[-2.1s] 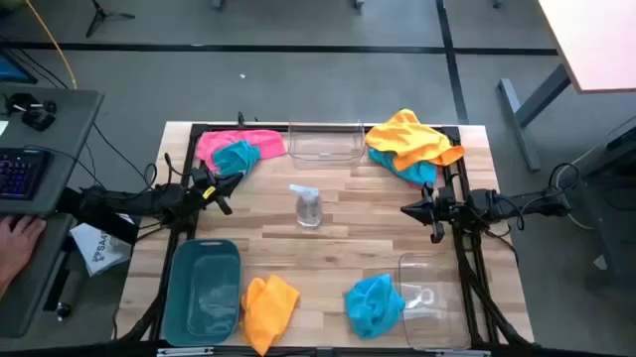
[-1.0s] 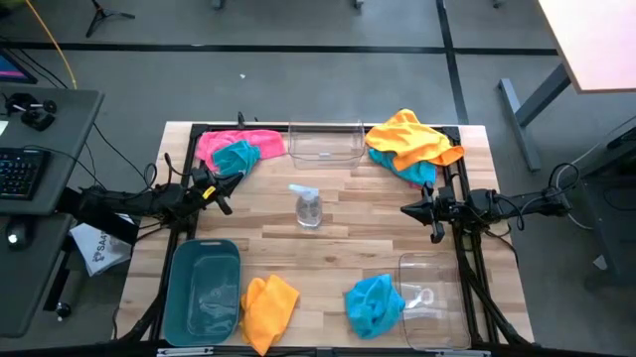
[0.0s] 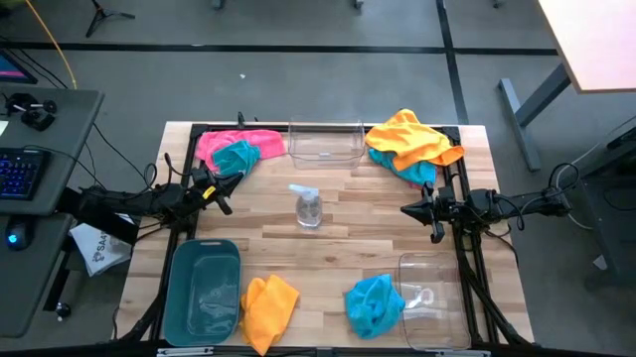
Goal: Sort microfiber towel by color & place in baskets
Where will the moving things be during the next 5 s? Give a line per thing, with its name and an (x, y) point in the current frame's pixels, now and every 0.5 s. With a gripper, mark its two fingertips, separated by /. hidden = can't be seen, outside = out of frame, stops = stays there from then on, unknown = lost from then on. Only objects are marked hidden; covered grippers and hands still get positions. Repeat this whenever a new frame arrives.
robot's right gripper: (401, 210)/(401, 210) (401, 210)/(401, 210) (401, 210)/(401, 210) (401, 210)/(401, 210) (401, 210)/(401, 210) (401, 210)/(401, 210) (401, 210)/(401, 210) (413, 185)/(413, 185) (432, 150)/(432, 150) (387, 144)/(396, 143) (389, 152)/(400, 149)

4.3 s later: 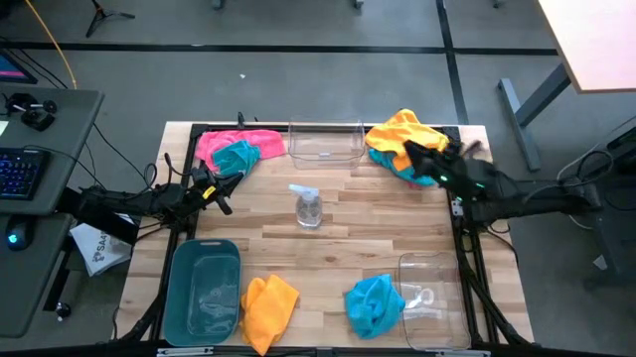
orange microfiber towel: (412, 140) (412, 140) (412, 141) (405, 138) (366, 122) (334, 112) (332, 124) (329, 137) (328, 145) stops
robot's right gripper: (401, 143)/(404, 141) (392, 148)/(403, 146) (393, 155)/(403, 149) (400, 148)/(402, 147) (392, 71)/(393, 71) (353, 51)/(353, 51) (342, 83)/(342, 83) (327, 114)/(327, 114) (327, 134)/(329, 132) (327, 130)/(339, 118) (334, 189)/(331, 171)

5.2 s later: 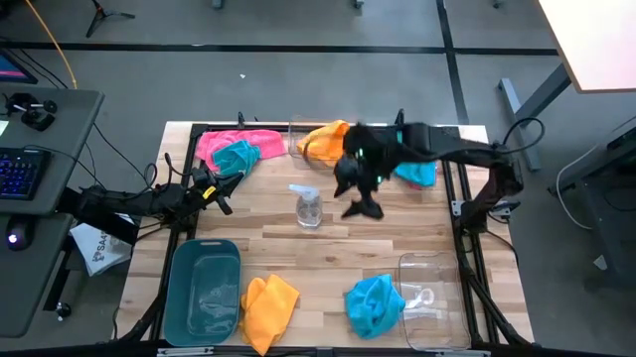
orange microfiber towel: (267, 311) (267, 311) (267, 311) (267, 311) (270, 311) (290, 267) (333, 161) (341, 118) (333, 121) (328, 137) (327, 142)
robot's right gripper: (343, 220)/(336, 200) (298, 272)/(306, 255) (293, 299)/(298, 279) (288, 304)/(288, 283) (292, 299)/(292, 288) (312, 272)/(312, 272) (363, 139)/(363, 139) (351, 103)/(351, 103) (344, 102)/(344, 102) (328, 124)/(328, 124) (333, 141)/(333, 141)

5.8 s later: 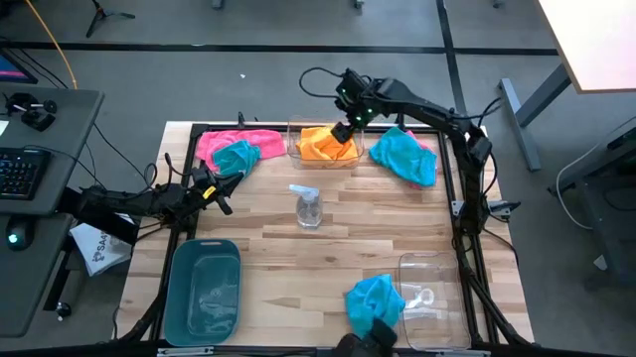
teal microfiber towel: (404, 158) (404, 158) (404, 158) (402, 159) (397, 163) (392, 167) (411, 223) (423, 271) (429, 299) (435, 308) (431, 304)
robot's right gripper: (339, 137)/(351, 127) (394, 166)/(405, 156) (393, 172)/(403, 162) (396, 176)/(403, 164) (398, 162)/(398, 162) (406, 152)/(406, 152) (440, 201)/(440, 201) (441, 279)/(441, 279) (438, 302)/(438, 302) (430, 299)/(430, 299) (429, 290)/(429, 290)

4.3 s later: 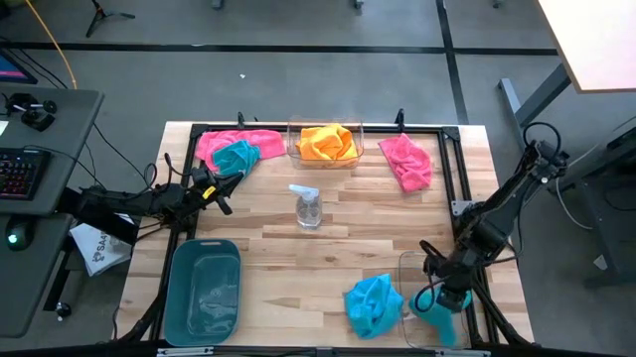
teal microfiber towel: (437, 309) (433, 305) (428, 301) stops
blue microfiber towel: (374, 305) (374, 305) (374, 305) (374, 305) (374, 305) (374, 306) (374, 306) (365, 281) (342, 211) (434, 236) (442, 236)
robot's right gripper: (449, 306)/(449, 306) (427, 293)/(427, 293) (424, 289)/(426, 285) (423, 300)/(424, 279) (388, 316)/(380, 293) (376, 307)/(365, 285) (371, 305)/(361, 285) (360, 276)/(360, 274) (361, 200)/(361, 200) (444, 216)/(444, 216) (473, 226)/(473, 226)

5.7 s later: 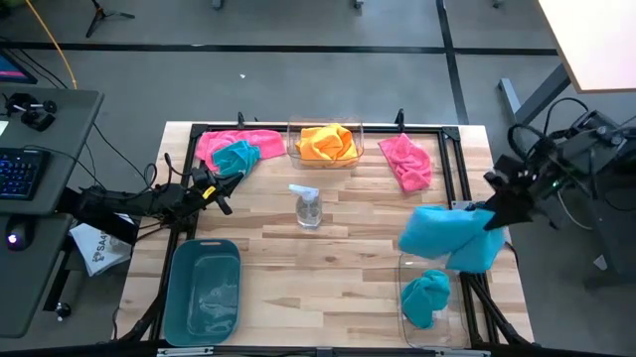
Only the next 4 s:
blue microfiber towel: (453, 237) (445, 256) (436, 273) (426, 281) stops
robot's right gripper: (481, 231)/(481, 231) (485, 259)/(485, 259) (457, 272)/(457, 272) (441, 304)/(441, 304) (442, 305)/(442, 305) (439, 303)/(439, 303) stops

